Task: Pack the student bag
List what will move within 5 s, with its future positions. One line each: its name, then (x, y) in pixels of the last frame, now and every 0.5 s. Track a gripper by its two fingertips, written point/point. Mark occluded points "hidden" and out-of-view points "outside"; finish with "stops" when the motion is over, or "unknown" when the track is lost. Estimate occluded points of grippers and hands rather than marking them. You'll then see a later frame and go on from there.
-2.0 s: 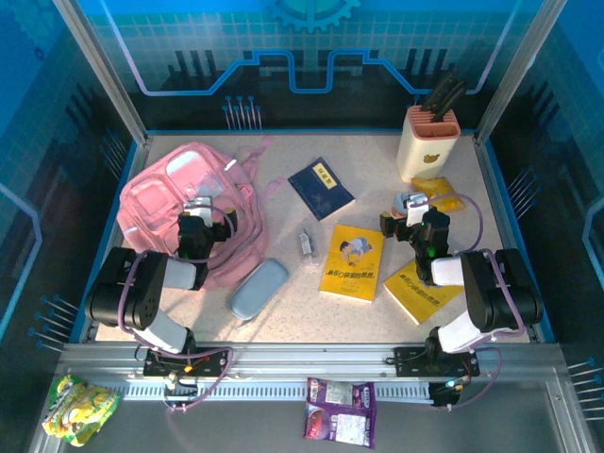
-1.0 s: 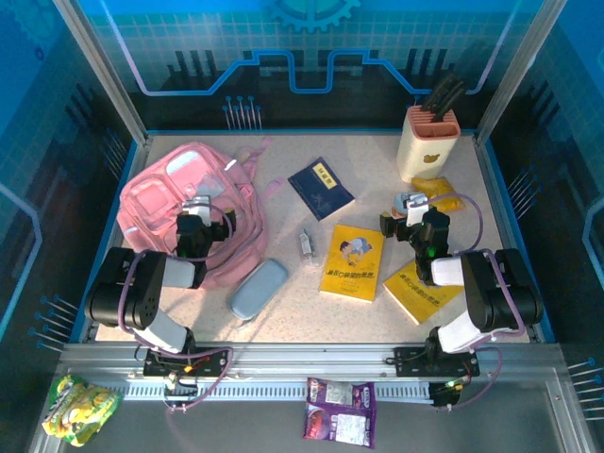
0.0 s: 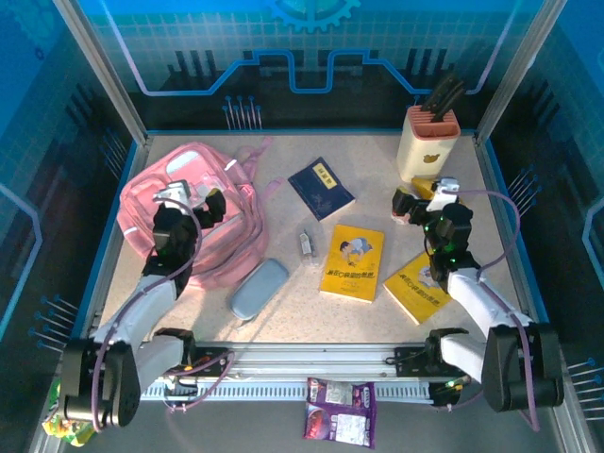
pink backpack: (192, 213) (192, 213) (192, 213) (192, 213) (192, 213) (207, 210) (225, 207) (243, 203) (243, 202) (246, 194) (252, 184)
dark blue notebook: (321, 189) (321, 189) (321, 189) (321, 189) (321, 189) (325, 191) (330, 195) (335, 198) stops
robot's left gripper: (182, 197)/(215, 191) (183, 226)/(208, 207) (183, 272)/(207, 248) (178, 290)/(201, 263) (191, 283)/(210, 257) (199, 259)/(219, 235) (179, 231)/(200, 208) (194, 238)/(215, 215) (249, 261)/(272, 244) (245, 266)/(269, 248) (225, 239)/(247, 223)
robot's right gripper: (402, 188)/(435, 191) (383, 199)/(408, 210) (291, 229)/(318, 228) (257, 232)/(278, 229) (259, 231)/(261, 231) (271, 234)/(271, 234) (239, 252)/(254, 246) (285, 205)/(307, 204) (292, 197)/(311, 200) (297, 196)/(297, 196) (298, 190)/(298, 190)

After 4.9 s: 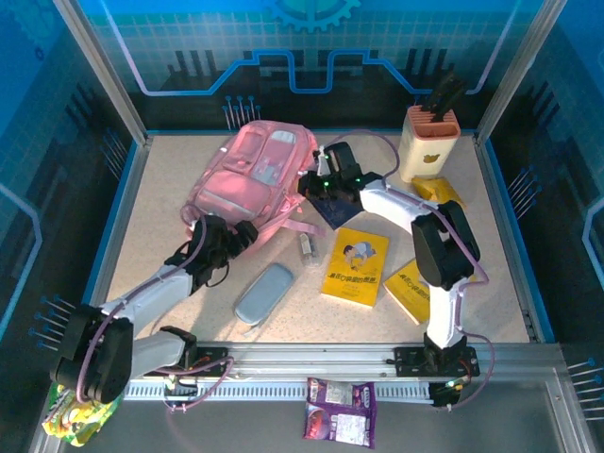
robot's left gripper: (229, 247)/(251, 230) (211, 210)/(235, 195) (242, 218)/(263, 212) (281, 239)/(296, 239) (286, 216)/(300, 216) (281, 212)/(296, 211) (284, 209)/(290, 209) (282, 207)/(283, 207) (270, 218)/(271, 218) (256, 229)/(257, 229) (265, 236)/(266, 236)

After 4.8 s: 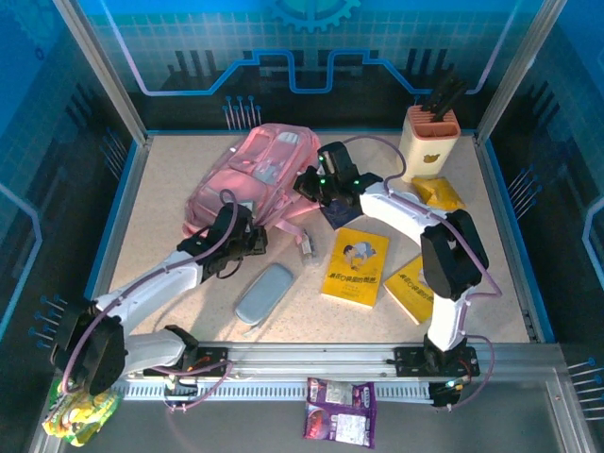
pink backpack: (252, 186) (255, 191) (255, 191) (253, 192) (248, 193) (240, 196) (241, 198) (243, 200) (239, 198) (234, 195) (233, 194)
robot's left gripper: (262, 236)/(263, 236) (267, 237)/(267, 236) (267, 236)/(267, 236) (269, 236)/(270, 236) (261, 241)/(261, 241) (263, 243)/(263, 243) (266, 242)/(266, 242) (268, 243)/(268, 242) (265, 242)/(266, 242) (250, 248)/(250, 248) (267, 246)/(268, 246)
robot's right gripper: (296, 187)/(297, 188) (299, 200)/(312, 208) (278, 216)/(292, 227) (279, 212)/(280, 213) (277, 206)/(279, 207) (278, 198)/(283, 200) (286, 209)/(301, 218) (268, 218)/(280, 226) (272, 223)/(272, 223) (280, 204)/(281, 204) (281, 193)/(291, 195)

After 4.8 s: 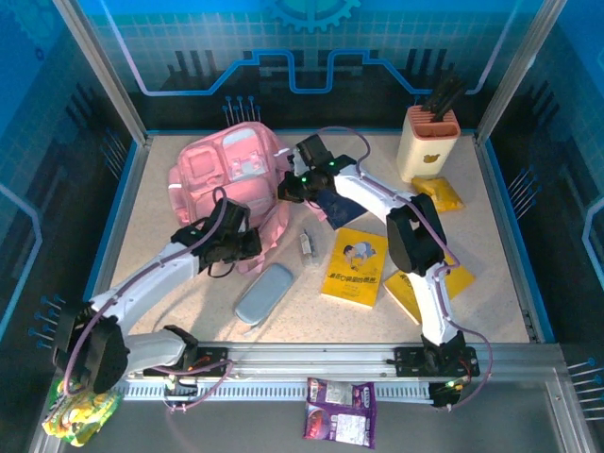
robot's left gripper: (257, 247)/(258, 247) (274, 242)/(274, 242) (276, 241)/(276, 241) (270, 243)/(271, 243) (251, 254)/(251, 253) (264, 250)/(264, 250) (269, 248)/(269, 248) (269, 248)/(270, 248) (263, 247)/(264, 247) (227, 245)/(227, 244) (205, 243)/(206, 243)
robot's right gripper: (279, 198)/(280, 198) (289, 203)/(306, 208) (279, 217)/(292, 223) (284, 218)/(284, 218) (292, 201)/(293, 201) (294, 206)/(310, 209) (278, 224)/(297, 227) (274, 228)/(286, 231) (280, 224)/(282, 224) (287, 207)/(288, 207) (286, 210)/(287, 210)

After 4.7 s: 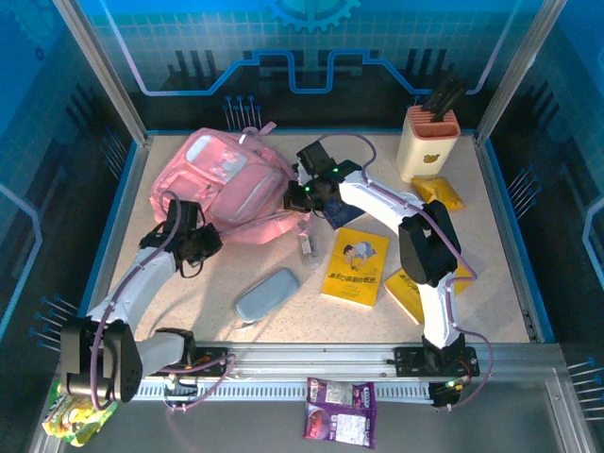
yellow book: (355, 267) (355, 267) (355, 267) (355, 267) (355, 267) (354, 267) (352, 266) (350, 265) (346, 263) stops
robot's left gripper: (215, 245)/(216, 244) (203, 242)/(204, 242) (197, 241)/(197, 241) (179, 222)/(183, 219) (203, 219)/(216, 210) (299, 263)/(314, 260) (336, 264)/(350, 261) (323, 267)/(338, 263) stops
robot's right gripper: (287, 208)/(288, 208) (285, 209)/(287, 210) (284, 211)/(286, 211) (254, 237)/(264, 237) (310, 232)/(330, 230) (359, 273)/(380, 276) (362, 266)/(383, 271) (354, 255)/(373, 259) (359, 267)/(375, 269) (354, 267)/(370, 270) (353, 260)/(364, 263)

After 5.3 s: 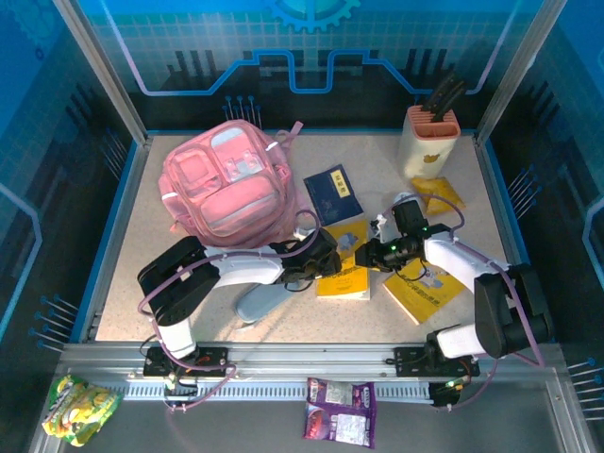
yellow book: (343, 260) (343, 257) (355, 244) (345, 226) (338, 210) (336, 207) (337, 199) (337, 191) (345, 201) (352, 213) (353, 218)
robot's left gripper: (320, 268)/(335, 264) (321, 268)/(337, 264) (305, 244)/(325, 237) (307, 230)/(322, 222) (318, 224)/(322, 221) (319, 214)/(320, 213) (326, 202)/(327, 200) (317, 204)/(319, 202) (311, 214)/(319, 210) (267, 221)/(295, 224) (260, 206)/(283, 217)
robot's right gripper: (354, 263)/(362, 265) (360, 262)/(361, 263) (368, 248)/(368, 248) (359, 222)/(359, 222) (356, 217)/(356, 217) (355, 217)/(366, 226) (350, 213)/(353, 225) (353, 216)/(354, 220) (356, 219)/(357, 221) (364, 232)/(366, 233) (365, 238)/(367, 239)

